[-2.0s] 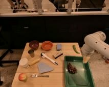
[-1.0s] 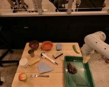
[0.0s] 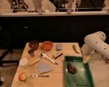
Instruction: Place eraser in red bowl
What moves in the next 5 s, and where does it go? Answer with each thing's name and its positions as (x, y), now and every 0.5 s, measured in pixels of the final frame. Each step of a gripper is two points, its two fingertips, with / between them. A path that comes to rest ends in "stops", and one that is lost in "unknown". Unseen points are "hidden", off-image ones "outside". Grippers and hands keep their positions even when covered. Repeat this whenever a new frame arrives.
robot's right gripper: (84, 63)/(81, 50) (84, 63)/(81, 50) (84, 63)/(81, 50) (83, 63)/(80, 50) (78, 62)/(74, 50) (74, 61)/(69, 50) (70, 60)/(64, 50) (65, 60)/(59, 50) (63, 60)/(57, 50) (61, 59)/(55, 51) (60, 58)/(54, 50)

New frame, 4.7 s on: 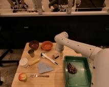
grey and black eraser: (58, 55) (58, 55) (58, 55) (58, 55) (59, 56) (61, 56) (61, 55) (58, 53) (57, 52) (56, 52) (55, 51)
robot's right gripper: (60, 59)/(54, 51) (60, 58)/(54, 50) (61, 58)/(55, 51) (61, 60)/(56, 53) (60, 58)/(57, 55) (61, 55)/(60, 55) (61, 54)/(60, 53) (57, 52)/(57, 51) (56, 52)/(56, 51) (56, 51)/(55, 51) (55, 51)/(55, 51)

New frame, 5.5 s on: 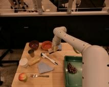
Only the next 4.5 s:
grey and black eraser: (53, 50) (52, 49) (51, 49) (51, 48) (49, 47) (48, 46) (48, 45) (47, 45) (47, 44) (46, 44)
robot's right gripper: (53, 50)/(53, 49) (51, 49)/(51, 48) (50, 48)/(50, 48) (50, 48)/(50, 48) (49, 47)/(49, 47) (48, 46)/(48, 45) (48, 45)/(48, 44) (48, 44)/(48, 44) (46, 44)/(46, 44) (47, 46)/(46, 42)

